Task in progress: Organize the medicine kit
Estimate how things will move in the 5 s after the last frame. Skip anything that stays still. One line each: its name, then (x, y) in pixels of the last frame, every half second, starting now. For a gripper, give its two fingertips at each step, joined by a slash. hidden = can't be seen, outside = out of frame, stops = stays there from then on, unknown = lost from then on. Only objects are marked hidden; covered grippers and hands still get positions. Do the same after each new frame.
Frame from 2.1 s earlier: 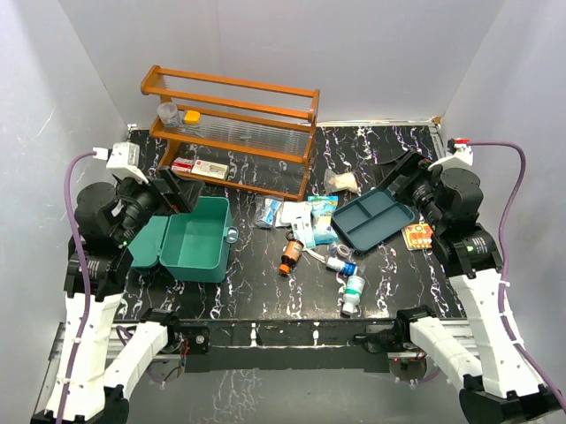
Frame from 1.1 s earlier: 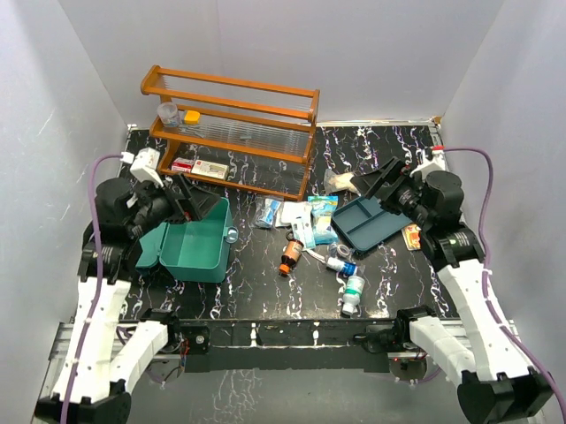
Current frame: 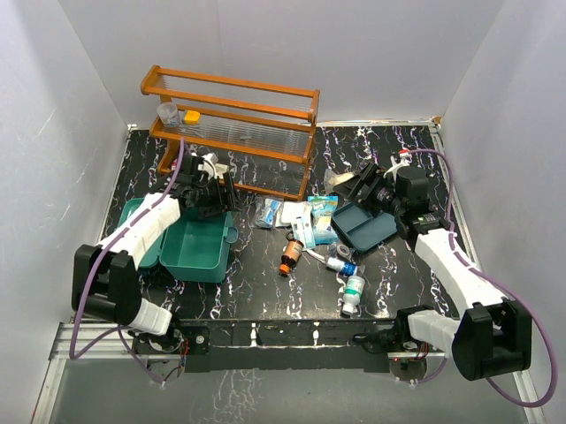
green medicine box with lid: (180, 238) (180, 237) (189, 232) (198, 228) (202, 227) stops
white bottle with green label: (352, 295) (352, 295) (352, 295) (352, 295) (352, 295) (352, 295) (352, 295) (352, 295) (350, 292) (332, 270) (305, 237)
robot's left gripper: (223, 214)/(243, 209) (233, 209)/(245, 210) (250, 219)/(257, 222) (261, 228)/(267, 233) (259, 228)/(272, 244) (249, 201)/(270, 221) (236, 179)/(267, 198) (216, 172)/(251, 186) (232, 181)/(264, 195) (246, 216)/(273, 220) (266, 235)/(287, 239)
robot's right gripper: (335, 187)/(350, 198) (336, 192)/(350, 203) (335, 194)/(349, 205) (338, 204)/(353, 215) (346, 219)/(364, 230) (345, 246)/(365, 256) (355, 265)/(375, 273) (345, 280)/(366, 287) (346, 283)/(360, 288) (329, 262)/(341, 267) (293, 216)/(302, 218)

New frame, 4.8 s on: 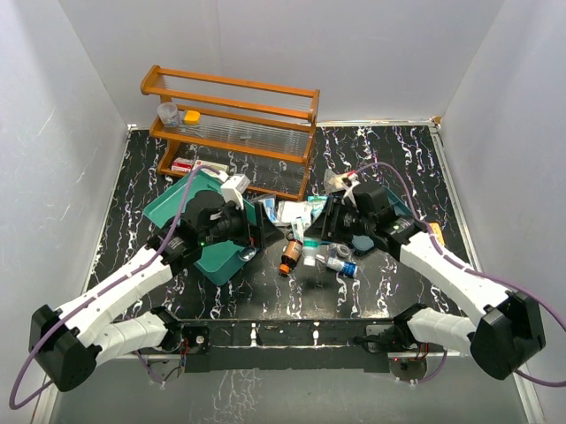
white bottle with green label: (312, 244) (294, 226) (288, 225) (285, 227) (275, 229) (245, 217) (232, 217) (235, 220) stops
robot's left gripper: (261, 230)/(284, 234) (271, 227)/(289, 228) (280, 225)/(292, 223) (284, 226)/(293, 225) (280, 229)/(287, 227) (239, 216)/(249, 210) (227, 225)/(238, 217) (229, 224)/(240, 216) (235, 223)/(245, 214) (231, 224)/(241, 215) (228, 226)/(239, 217)
robot's right gripper: (306, 233)/(316, 236) (284, 208)/(291, 210) (281, 212)/(288, 214) (279, 213)/(284, 215) (279, 211)/(290, 216) (304, 191)/(319, 201) (309, 201)/(325, 212) (309, 204)/(325, 214) (310, 204)/(326, 214) (305, 206)/(321, 217) (302, 202)/(317, 212)

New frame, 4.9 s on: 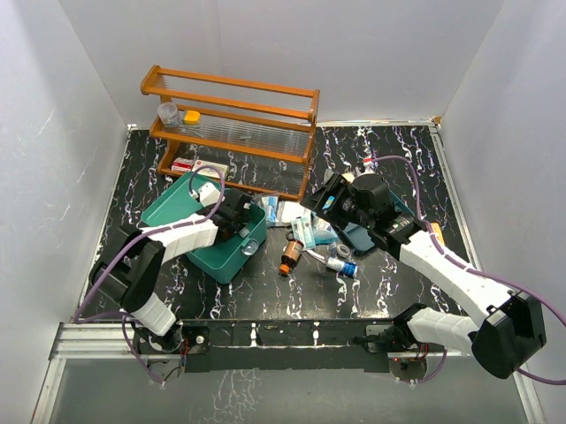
brown bottle with orange cap: (291, 256) (291, 256) (291, 256) (291, 256) (291, 256) (291, 256) (290, 254) (290, 248) (281, 232) (274, 228) (270, 238)
robot's left gripper: (229, 226)/(239, 217) (224, 228)/(240, 214) (219, 220)/(239, 204) (238, 204)/(262, 208) (236, 199)/(257, 213) (234, 198)/(255, 209) (232, 198)/(255, 207) (236, 203)/(259, 210) (259, 225)/(276, 228) (260, 225)/(275, 224) (263, 228)/(275, 224)
robot's right gripper: (303, 202)/(318, 212) (301, 202)/(316, 213) (299, 203)/(314, 214) (298, 221)/(314, 231) (293, 241)/(311, 249) (289, 251)/(306, 259) (284, 249)/(298, 256) (285, 243)/(296, 248) (280, 220)/(290, 223) (269, 224)/(277, 223) (264, 238)/(271, 234)

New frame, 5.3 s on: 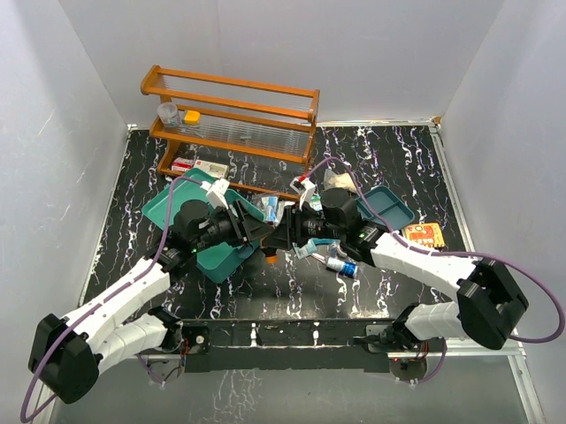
brown bottle with orange cap: (269, 242) (240, 227) (223, 225) (223, 231) stops
robot's left gripper: (264, 230)/(272, 228) (236, 214)/(246, 209) (209, 223)/(219, 215) (212, 230)/(222, 222) (211, 233)/(222, 224) (211, 231)/(224, 220) (212, 230)/(220, 223) (211, 223)/(219, 218) (208, 217)/(219, 209) (195, 200)/(218, 192) (220, 184)/(244, 193)
robot's right gripper: (263, 241)/(271, 236) (265, 228)/(281, 219) (268, 228)/(283, 224) (271, 228)/(284, 224) (272, 226)/(285, 223) (270, 226)/(284, 224) (269, 227)/(282, 225) (268, 227)/(281, 225) (272, 221)/(286, 221) (311, 212)/(332, 221) (317, 217)/(334, 220)

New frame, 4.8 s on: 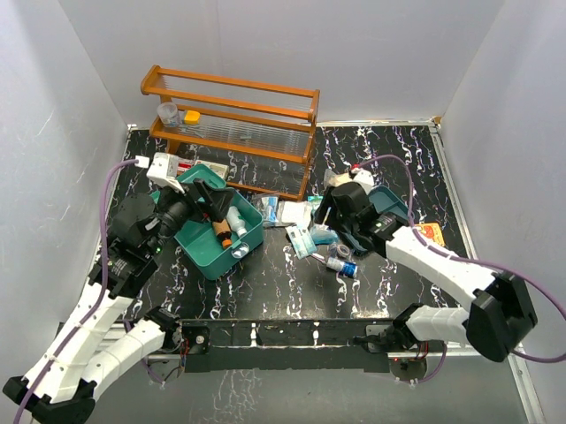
large light-blue plastic pouch: (323, 219) (323, 219) (322, 219) (322, 218) (321, 217) (320, 215) (322, 212) (301, 210) (290, 254) (286, 275) (287, 275)
flat white and teal sachet: (301, 241) (301, 241) (301, 241) (300, 241) (300, 241) (299, 240) (293, 249) stops
robot's left gripper: (209, 184)/(235, 189) (230, 188)/(252, 197) (232, 187)/(254, 195) (230, 187)/(253, 194) (231, 187)/(254, 192) (232, 188)/(255, 192) (238, 192)/(260, 192) (264, 213)/(283, 205) (270, 214)/(286, 201) (252, 202)/(271, 194) (243, 201)/(265, 195)
robot's right gripper: (317, 213)/(336, 218) (321, 224)/(334, 226) (320, 226)/(333, 228) (315, 226)/(332, 227) (315, 225)/(335, 226) (317, 224)/(326, 224) (322, 221)/(329, 222) (307, 216)/(314, 216) (297, 218)/(303, 218) (290, 261)/(307, 253) (289, 274)/(303, 262)

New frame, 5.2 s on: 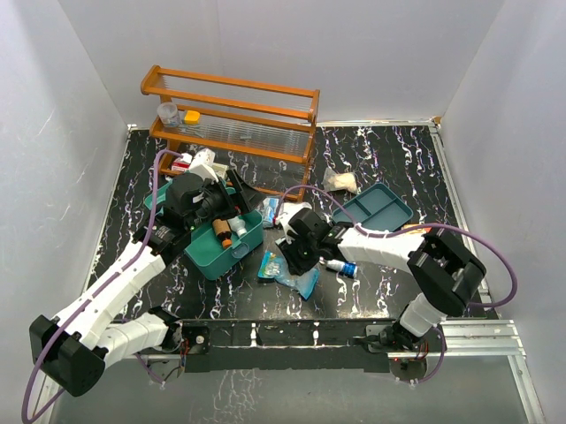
large light-blue plastic pouch: (288, 275) (290, 277) (292, 278) (293, 277) (292, 249) (262, 214) (219, 222) (200, 236) (204, 240) stops
robot's left gripper: (242, 201)/(264, 195) (243, 202)/(265, 196) (244, 209)/(265, 202) (243, 209)/(265, 201) (242, 210)/(264, 203) (199, 194)/(224, 186) (151, 187)/(181, 175) (132, 190)/(163, 175) (134, 190)/(166, 175) stops
robot's right gripper: (291, 272)/(297, 266) (292, 266)/(296, 263) (291, 265)/(299, 261) (297, 270)/(299, 269) (299, 243)/(301, 243) (274, 208)/(277, 208) (217, 216)/(220, 216) (209, 233)/(212, 232) (208, 238)/(211, 237) (208, 244)/(210, 242) (209, 244)/(211, 243)

